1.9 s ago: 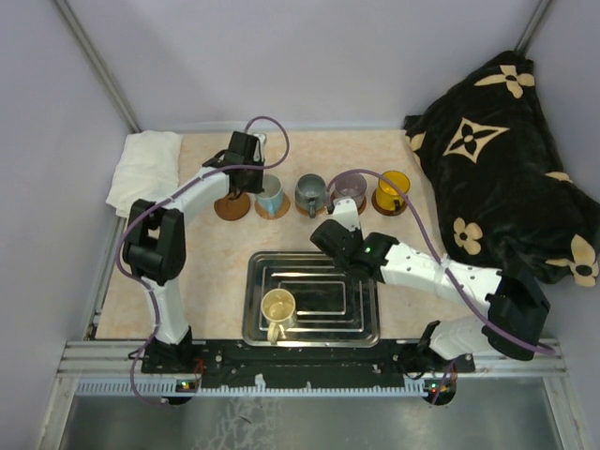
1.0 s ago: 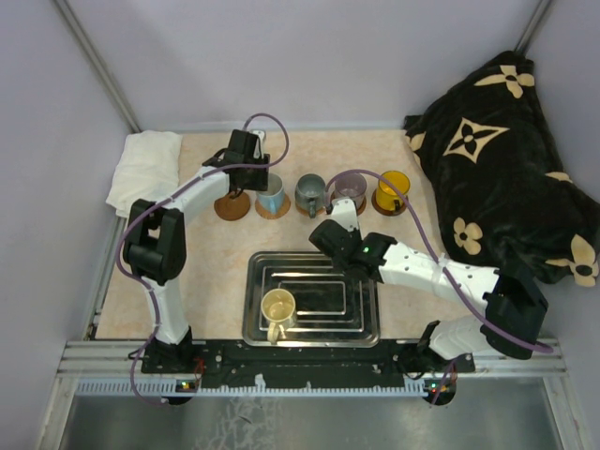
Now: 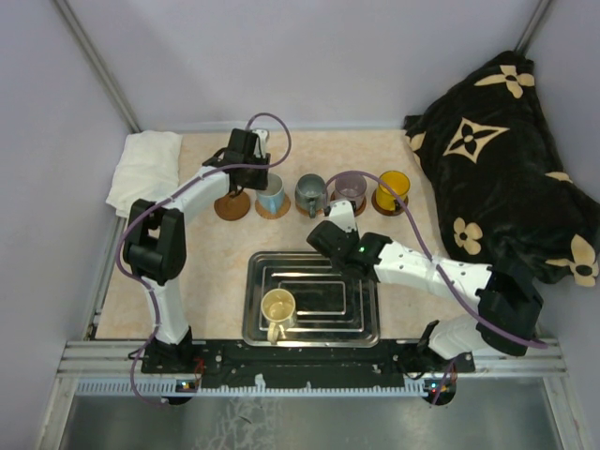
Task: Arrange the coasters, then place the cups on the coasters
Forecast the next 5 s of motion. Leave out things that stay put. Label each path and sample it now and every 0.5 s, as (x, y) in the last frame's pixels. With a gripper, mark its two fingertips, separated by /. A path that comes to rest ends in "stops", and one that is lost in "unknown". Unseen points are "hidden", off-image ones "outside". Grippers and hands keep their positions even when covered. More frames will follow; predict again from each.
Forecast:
robot's left gripper: (258, 182)/(267, 184) (262, 180)/(269, 182) (264, 179)/(273, 181) (250, 169)/(269, 173) (236, 178)/(263, 183) (250, 206)/(279, 210) (254, 207)/(283, 210) (251, 204)/(281, 206) (249, 204)/(279, 205) (247, 204)/(277, 206) (245, 205)/(275, 206)

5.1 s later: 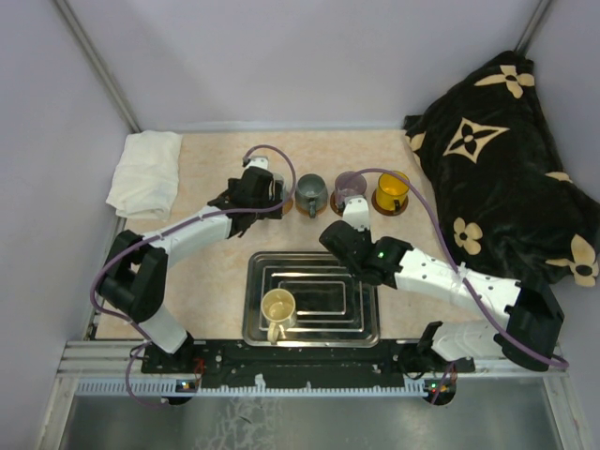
cream mug: (278, 310) (278, 310) (278, 310) (278, 310) (278, 310) (278, 310) (280, 309) (277, 297) (258, 274) (218, 228) (217, 206)
robot's left gripper: (244, 205)/(274, 206) (242, 206)/(272, 206) (245, 209)/(275, 211) (245, 222)/(275, 226) (253, 282)/(283, 290) (253, 292)/(276, 297) (260, 293)/(272, 296) (272, 293)/(272, 293) (249, 267)/(250, 267) (201, 223)/(205, 223) (197, 186)/(200, 187)
robot's right gripper: (347, 248)/(357, 246) (347, 248)/(357, 246) (346, 248)/(356, 247) (348, 249)/(357, 247) (351, 249)/(361, 248) (352, 251)/(362, 250) (352, 251)/(362, 250) (353, 251)/(363, 251) (352, 256)/(358, 255) (343, 254)/(347, 254) (327, 237)/(331, 236)

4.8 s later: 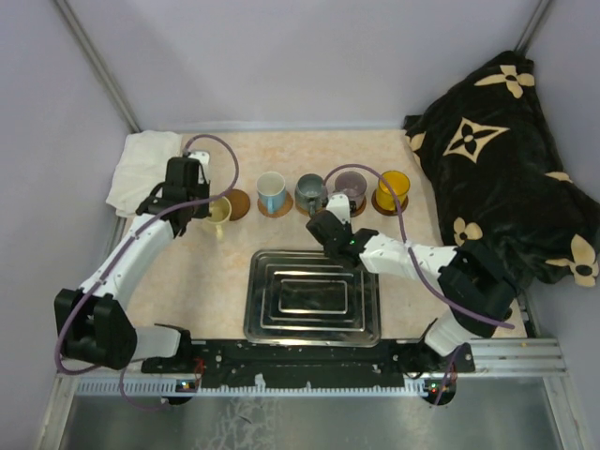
cream mug: (217, 213) (218, 196) (221, 192) (225, 195) stops
robot's left gripper: (200, 205)/(203, 205) (199, 180)/(202, 180) (206, 181)/(209, 181) (211, 186)/(214, 186) (215, 181)/(218, 181) (217, 182)/(220, 182) (216, 182)/(221, 182) (211, 176)/(222, 177) (196, 168)/(213, 168) (188, 169)/(208, 169) (177, 165)/(200, 165)
robot's right gripper: (334, 242)/(338, 242) (321, 237)/(325, 237) (321, 239)/(324, 238) (320, 243)/(323, 243) (320, 245)/(323, 244) (320, 245)/(323, 245) (320, 245)/(323, 245) (320, 245)/(323, 245) (318, 247)/(321, 246) (317, 250)/(320, 249) (321, 220)/(326, 218)

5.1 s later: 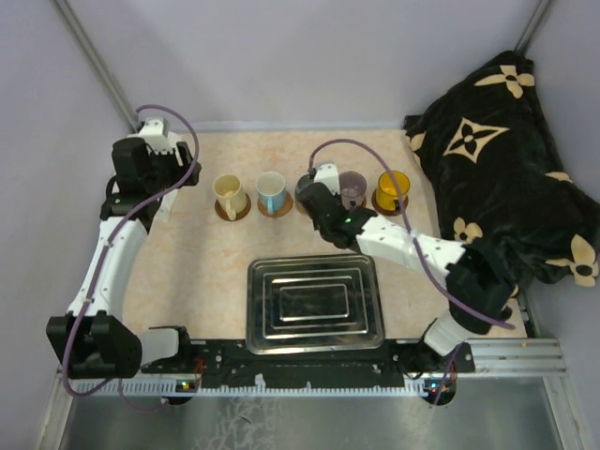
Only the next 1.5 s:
robot's left gripper: (175, 166)/(199, 165) (167, 187)/(199, 181) (156, 204)/(188, 194) (148, 207)/(181, 195)
robot's right gripper: (324, 212)/(329, 211) (416, 201)/(444, 213) (461, 196)/(494, 221) (478, 201)/(512, 229)

